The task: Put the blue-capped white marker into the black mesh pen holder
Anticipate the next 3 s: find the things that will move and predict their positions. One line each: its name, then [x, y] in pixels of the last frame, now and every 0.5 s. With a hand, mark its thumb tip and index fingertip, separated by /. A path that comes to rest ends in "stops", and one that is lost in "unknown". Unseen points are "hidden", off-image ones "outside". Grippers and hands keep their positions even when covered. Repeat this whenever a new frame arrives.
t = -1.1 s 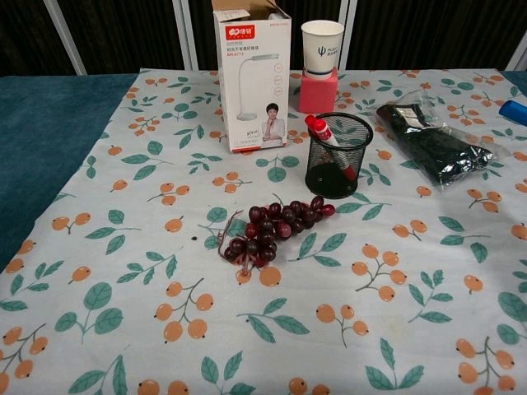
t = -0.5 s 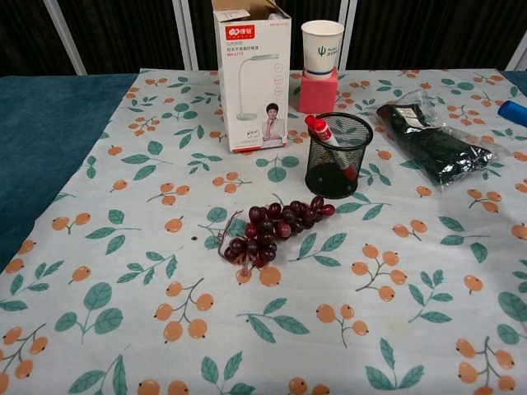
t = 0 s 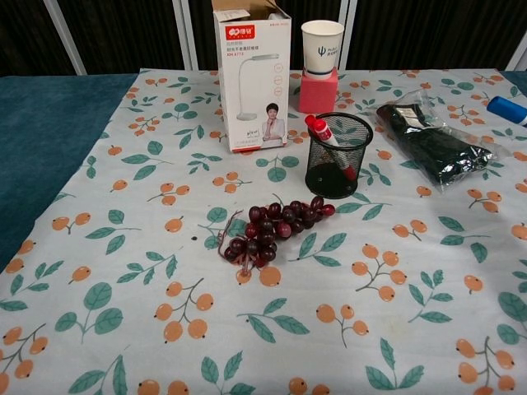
blue-capped white marker: [512, 112] [487, 83] [414, 52] [356, 53] [327, 67] [333, 85] [332, 112]
black five-fingered robot hand: outside [507, 105]/[511, 86] [417, 65]/[425, 54] [359, 71]/[366, 61] [329, 84]/[336, 75] [335, 100]/[342, 90] [345, 106]/[349, 96]

